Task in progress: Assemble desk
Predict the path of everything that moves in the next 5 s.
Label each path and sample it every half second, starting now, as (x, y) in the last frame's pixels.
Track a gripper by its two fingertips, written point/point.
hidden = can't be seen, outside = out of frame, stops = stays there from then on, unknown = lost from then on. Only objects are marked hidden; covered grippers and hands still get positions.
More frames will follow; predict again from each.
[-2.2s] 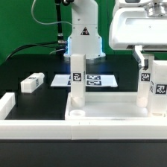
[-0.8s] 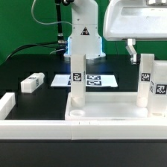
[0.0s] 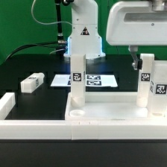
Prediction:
gripper: (142, 68)/outside (153, 70)/outside (156, 69)/outside (156, 70)/outside (163, 70)/(166, 74) (160, 69)/outside (150, 73)/outside (143, 77)/outside (150, 76)/outside (152, 76)/(165, 78) (160, 75)/(161, 78)

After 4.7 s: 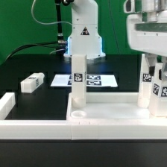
white desk top: (117, 109) (117, 109) (117, 109) (116, 109) (114, 108) (114, 108) (116, 108) (113, 109) (108, 109) (101, 109) (95, 109)
white tagged desk leg: (161, 90) (162, 90) (163, 91) (161, 91) (154, 91) (153, 91) (157, 90) (155, 90) (151, 91) (142, 92) (136, 92)
white tagged desk leg: (79, 77) (79, 77) (79, 77) (79, 77) (79, 75) (79, 75) (78, 77) (75, 77) (71, 77) (64, 77) (59, 77)
white tagged desk leg: (147, 77) (147, 77) (147, 77) (147, 77) (146, 77) (146, 77) (146, 76) (143, 76) (139, 77) (132, 77) (127, 77)
gripper: (157, 75)/(164, 78) (161, 74)/(161, 80) (160, 75)/outside (144, 81)/outside (149, 83)/(163, 84) (152, 83)/(163, 85) (166, 81)/(165, 86) (162, 79)/outside (159, 76)/outside (140, 81)/outside (133, 80)/(166, 81)

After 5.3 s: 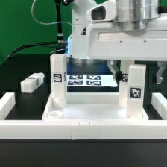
white desk top: (95, 109) (95, 109) (95, 109) (97, 108) (102, 104) (105, 102) (104, 103) (103, 105) stops
white tagged desk leg: (59, 77) (59, 77) (59, 77) (64, 75) (76, 70) (84, 65) (84, 66) (83, 70) stops
white tagged desk leg: (127, 77) (127, 77) (127, 77) (131, 77) (142, 76) (149, 76) (148, 76) (146, 77) stops
gripper: (121, 80)/(153, 82) (122, 78)/(156, 80) (132, 78)/(145, 80) (136, 78)/(145, 82) (142, 79)/(142, 83) (147, 80)/(142, 85) (149, 80)/(144, 85) (144, 58)/(141, 65) (135, 54)/(132, 59) (126, 54)/(126, 58) (83, 45)/(89, 44)

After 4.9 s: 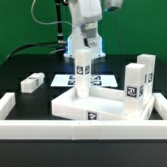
white tagged desk leg: (32, 82) (32, 82) (32, 82) (32, 82) (32, 82) (32, 82) (32, 82) (32, 82) (32, 82) (31, 82) (33, 77)
gripper: (84, 45)/(88, 45) (80, 46)/(94, 44) (39, 55)/(62, 51) (29, 65)/(53, 62) (15, 76)/(37, 74) (19, 77)/(40, 75) (13, 80)/(32, 79) (16, 84)/(35, 84) (21, 85)/(33, 85) (23, 85)/(31, 85) (25, 80)/(33, 81)

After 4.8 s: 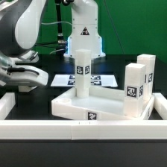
white tagged desk leg: (134, 91) (134, 91) (134, 91) (134, 91) (134, 91) (134, 91) (134, 91) (134, 91) (133, 91) (139, 88) (140, 88)
white tagged desk leg: (31, 82) (35, 71) (39, 63) (39, 50) (51, 53) (51, 57) (62, 65) (63, 71) (63, 76) (64, 79) (64, 80)
white tagged desk leg: (83, 70) (83, 70) (83, 70) (83, 70) (83, 70) (83, 70) (83, 70) (83, 70) (83, 70) (79, 70) (78, 71)
white tagged desk leg: (146, 77) (146, 77) (146, 77) (146, 77) (146, 77) (146, 77) (146, 77) (146, 77) (146, 77) (142, 75) (141, 75)
gripper: (23, 85)/(31, 85) (30, 60)/(39, 61) (27, 64)/(36, 65) (30, 38)/(41, 37) (39, 41)/(51, 41) (44, 41)/(57, 41) (56, 49)/(68, 50) (56, 56)/(68, 57) (57, 61)/(69, 63) (58, 64)/(71, 66) (51, 64)/(79, 67)

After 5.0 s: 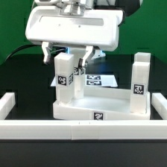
white desk top: (103, 105) (103, 105) (103, 105) (103, 105) (103, 105) (104, 105) (109, 105) (117, 105) stops
white tagged desk leg: (140, 88) (140, 88) (140, 88) (140, 88) (139, 88) (140, 88) (146, 87) (156, 86) stops
white tagged desk leg: (64, 80) (64, 80) (64, 80) (64, 80) (63, 79) (63, 78) (70, 80) (79, 83) stops
gripper: (51, 64)/(79, 67) (51, 64)/(79, 67) (48, 57)/(78, 59) (47, 58)/(76, 59) (43, 63)/(70, 66) (51, 64)/(61, 66) (58, 64)/(62, 68) (76, 66)/(72, 70) (79, 64)/(72, 72) (76, 62)/(86, 70) (70, 67)/(97, 72)

